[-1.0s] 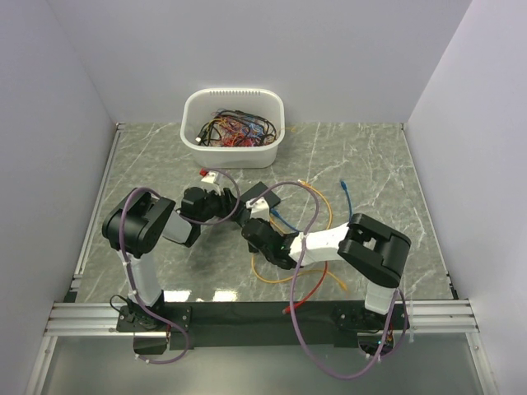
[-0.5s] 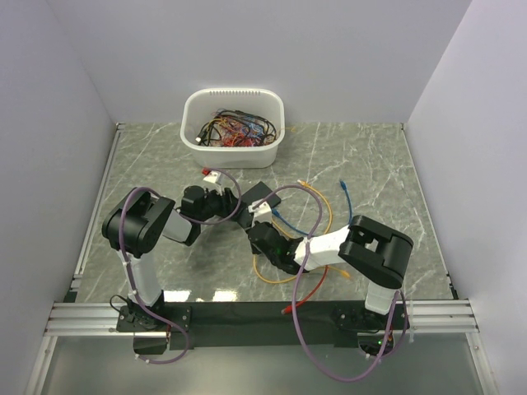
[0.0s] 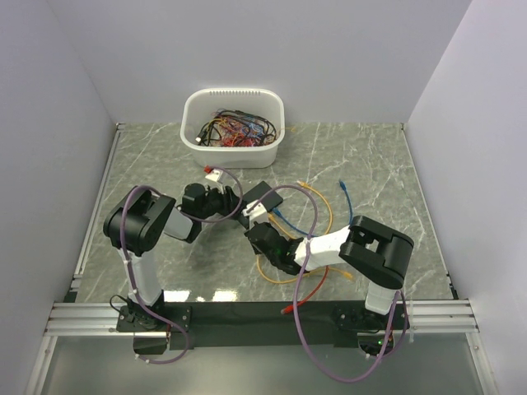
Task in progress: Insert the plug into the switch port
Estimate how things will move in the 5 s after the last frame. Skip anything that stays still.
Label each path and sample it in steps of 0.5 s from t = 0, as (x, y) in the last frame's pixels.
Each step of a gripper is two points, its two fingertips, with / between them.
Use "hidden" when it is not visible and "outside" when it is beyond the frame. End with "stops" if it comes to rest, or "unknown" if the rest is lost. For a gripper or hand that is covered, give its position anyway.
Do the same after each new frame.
black network switch: (257, 203) (259, 202) (261, 201) (258, 199) (250, 205) (245, 226) (244, 245) (245, 246) (246, 247) (246, 247) (243, 235)
red ethernet cable: (311, 261) (311, 260) (310, 258) (311, 255) (312, 258) (302, 288) (278, 327) (279, 326) (280, 325) (280, 325) (286, 307)
blue ethernet cable: (326, 226) (327, 226) (328, 226) (328, 224) (324, 224) (316, 252) (324, 303) (324, 304) (323, 304) (323, 304) (326, 293)
yellow ethernet cable: (283, 278) (286, 277) (286, 276) (285, 275) (283, 276) (276, 292) (265, 318) (264, 318) (264, 318) (263, 318) (267, 312)
yellow ethernet cable: (317, 226) (319, 226) (319, 225) (319, 222) (314, 225) (302, 254) (300, 294) (300, 295) (300, 296) (300, 296) (303, 286)
robot's left gripper: (240, 199)/(247, 202) (243, 197)/(249, 200) (244, 196)/(250, 199) (243, 190)/(249, 193) (230, 203)/(237, 204) (230, 215)/(236, 216) (237, 229)/(243, 229) (231, 218)/(247, 219) (221, 219)/(239, 218) (216, 247)/(233, 244) (217, 241)/(234, 236)
robot's right gripper: (253, 233)/(254, 233) (255, 229)/(256, 228) (255, 226)/(256, 225) (253, 221)/(254, 220) (250, 230)/(251, 229) (230, 255)/(231, 254) (215, 246)/(215, 246) (225, 240)/(230, 236) (259, 225)/(272, 223) (259, 238)/(272, 237) (251, 224)/(262, 224)

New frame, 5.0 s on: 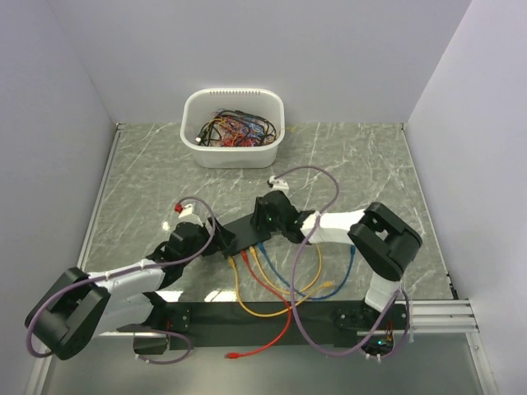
black network switch: (243, 235) (230, 218) (221, 211) (225, 220) stops
red ethernet cable: (287, 306) (284, 276) (273, 268) (267, 284) stops
blue ethernet cable: (326, 292) (311, 261) (300, 253) (295, 262) stops
yellow ethernet cable: (267, 312) (260, 293) (251, 283) (248, 286) stops
yellow ethernet cable: (303, 286) (292, 258) (284, 251) (278, 259) stops
robot's left gripper: (216, 240)/(234, 235) (204, 227)/(222, 219) (196, 219)/(214, 210) (194, 211)/(213, 203) (170, 206)/(191, 195) (135, 216)/(156, 198) (135, 208)/(158, 194) (144, 190)/(168, 181) (146, 190)/(172, 183) stops
robot's right gripper: (250, 222)/(261, 222) (234, 203)/(243, 203) (224, 198)/(235, 196) (220, 192)/(236, 186) (247, 216)/(262, 206) (272, 236)/(284, 224) (280, 241)/(293, 231) (280, 247)/(292, 238) (279, 250)/(292, 241) (278, 258)/(292, 252) (280, 261)/(295, 256)

